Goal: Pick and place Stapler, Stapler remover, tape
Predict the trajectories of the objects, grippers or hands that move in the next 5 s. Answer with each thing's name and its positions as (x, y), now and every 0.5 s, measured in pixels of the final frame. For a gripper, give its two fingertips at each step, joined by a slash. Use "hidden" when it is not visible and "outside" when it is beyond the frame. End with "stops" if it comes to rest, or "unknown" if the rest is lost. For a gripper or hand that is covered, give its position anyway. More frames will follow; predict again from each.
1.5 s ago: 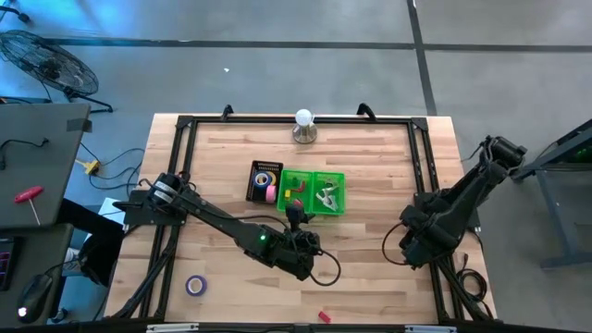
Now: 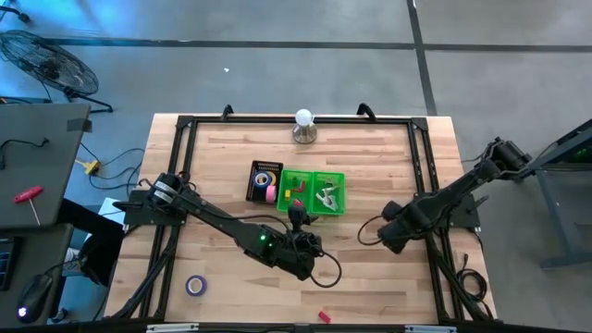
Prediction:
robot's left gripper: (317, 217)/(319, 236) (317, 217)/(319, 236) (316, 218)/(317, 236) (308, 197)/(309, 212) (281, 147)/(282, 162) (261, 116)/(269, 133) (264, 122)/(270, 139) (264, 131)/(268, 147) (268, 137)/(271, 153) stops
robot's right gripper: (401, 230)/(408, 222) (404, 233)/(407, 223) (373, 239)/(379, 232) (365, 237)/(370, 236) (364, 221)/(368, 222) (376, 214)/(381, 216) (384, 212)/(389, 214) (413, 225)/(419, 227) (409, 229)/(416, 230) (406, 228)/(412, 229) (401, 223)/(408, 225)

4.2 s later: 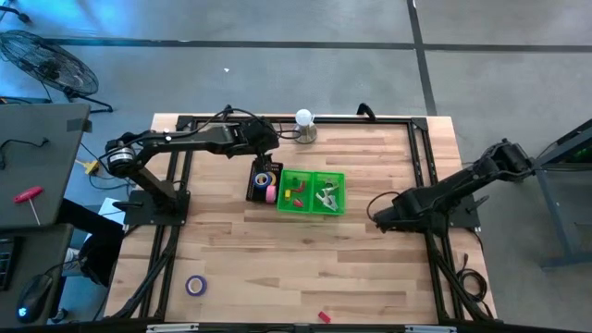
robot's left gripper: (268, 137)/(271, 153) (270, 140)/(273, 156) (270, 141)/(272, 157) (270, 142)/(272, 158) (270, 144)/(272, 160) (271, 143)/(273, 159) (271, 144)/(274, 160) (273, 146)/(275, 163) stops
robot's right gripper: (409, 228)/(416, 229) (404, 226)/(410, 228) (407, 224)/(414, 226) (412, 224)/(418, 225) (413, 230)/(419, 231) (414, 233)/(420, 233) (416, 233)/(422, 232) (415, 228)/(421, 228) (414, 225)/(419, 226) (413, 220)/(419, 221) (414, 217)/(419, 219)

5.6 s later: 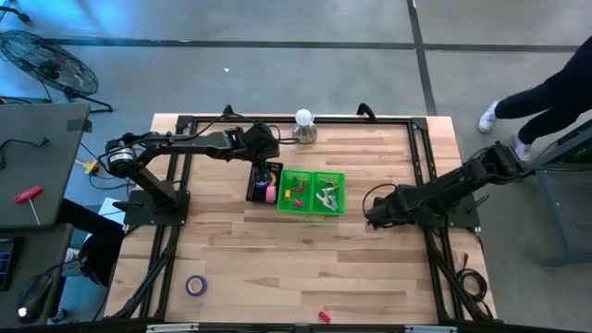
robot's right gripper: (398, 215)/(403, 216) (389, 215)/(394, 216) (388, 215)/(393, 216) (391, 216)/(392, 216) (391, 217)/(391, 217) (357, 214)/(357, 214) (353, 211)/(353, 211) (353, 215)/(353, 215) (353, 224)/(353, 224) (349, 223)/(354, 219) (340, 232)/(345, 227)

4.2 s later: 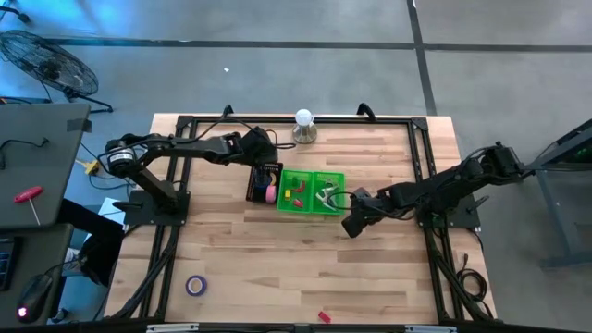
black mesh basket: (265, 182) (263, 183) (263, 183) (263, 183) (263, 184) (263, 186) (259, 196) stops
robot's left gripper: (274, 154)/(275, 170) (272, 155)/(273, 170) (273, 154)/(274, 170) (273, 154)/(274, 170) (273, 154)/(275, 169) (277, 163)/(279, 178) (283, 184)/(282, 199) (288, 191)/(287, 206) (291, 189)/(289, 204) (293, 182)/(291, 199) (292, 173)/(289, 189)
robot's right gripper: (352, 222)/(353, 221) (345, 225)/(351, 220) (340, 236)/(345, 232) (343, 245)/(346, 239) (347, 239)/(348, 232) (353, 231)/(353, 229) (350, 228)/(350, 226) (335, 203)/(335, 201) (332, 194)/(335, 183) (330, 192)/(333, 182) (325, 212)/(326, 203)

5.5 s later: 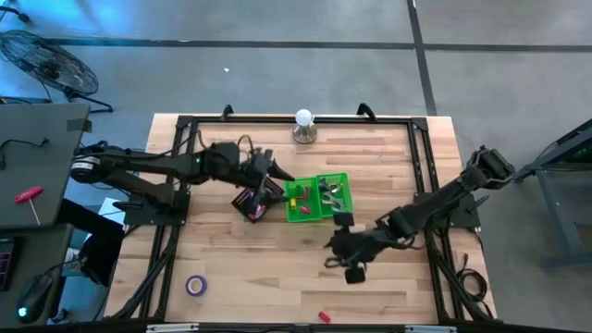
purple-blue tape roll: (196, 286) (196, 286) (196, 286) hidden hidden hidden hidden hidden hidden (263, 193) (262, 196)
robot's left gripper: (295, 180)/(291, 198) (283, 204)/(282, 226) (240, 224)/(243, 244) (195, 251)/(201, 269) (182, 266)/(193, 281) (186, 271)/(196, 287) (193, 262)/(199, 277) (212, 248)/(212, 250) (254, 201)/(254, 204) (267, 173)/(267, 175) (263, 184)/(262, 186)
robot's right gripper: (326, 257)/(324, 248) (329, 283)/(325, 272) (329, 278)/(325, 268) (328, 273)/(324, 263) (328, 273)/(325, 263) (329, 273)/(325, 263) (329, 273)/(325, 263) (329, 272)/(326, 262) (331, 272)/(328, 262) (331, 277)/(329, 268) (331, 277)/(329, 268)

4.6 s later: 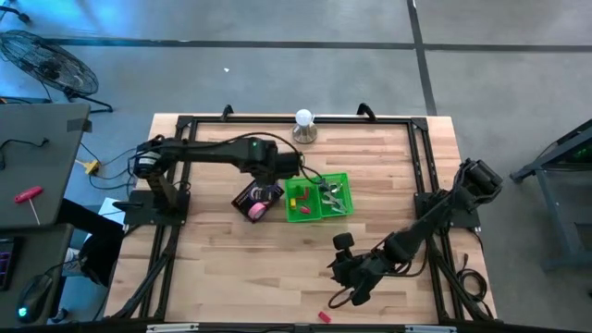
robot's left gripper: (268, 172)/(268, 174) (263, 187)/(263, 189) (262, 180)/(261, 189) (266, 168)/(266, 180) (270, 182)/(270, 196) (249, 193)/(250, 208) (231, 199)/(234, 212) (234, 205)/(237, 218) stops
robot's right gripper: (332, 278)/(329, 268) (331, 277)/(328, 268) (330, 274)/(327, 265) (329, 273)/(326, 264) (334, 289)/(332, 279) (331, 317)/(330, 312) outside (323, 302)/(323, 300) (324, 329)/(324, 328) outside/(319, 328) outside/(317, 324)

